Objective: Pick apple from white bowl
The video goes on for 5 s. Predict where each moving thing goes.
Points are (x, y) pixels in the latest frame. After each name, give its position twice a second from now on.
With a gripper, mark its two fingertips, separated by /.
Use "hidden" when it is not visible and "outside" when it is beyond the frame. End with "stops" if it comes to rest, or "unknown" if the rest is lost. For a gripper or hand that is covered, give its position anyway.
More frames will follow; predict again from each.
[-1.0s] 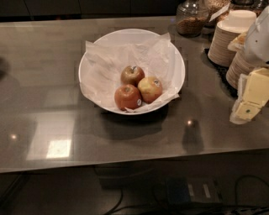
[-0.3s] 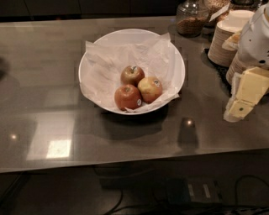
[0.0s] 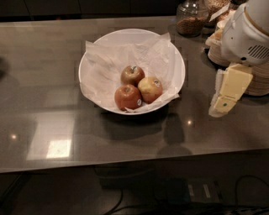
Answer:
robot gripper: (215, 113)/(208, 42) (198, 107)/(191, 38) (192, 106)/(187, 39) (181, 102)/(178, 40) (166, 97)/(162, 41) (156, 93)/(154, 47) (153, 92)/(151, 50) (152, 95)/(148, 56) (151, 94)/(147, 61) (151, 97)/(147, 65) (150, 102)/(146, 71)

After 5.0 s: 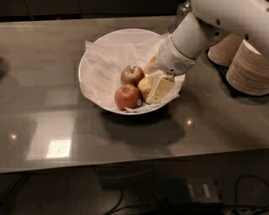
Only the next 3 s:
yellow-red apple: (150, 89) (149, 89) (148, 89) (149, 89) (151, 87) (159, 78) (166, 69)
robot gripper: (150, 102)/(146, 71) (149, 103)/(146, 74) (147, 103)/(145, 77) (147, 103)/(145, 78) (149, 102)/(148, 76) (158, 94)/(155, 66) (166, 85)/(161, 56)

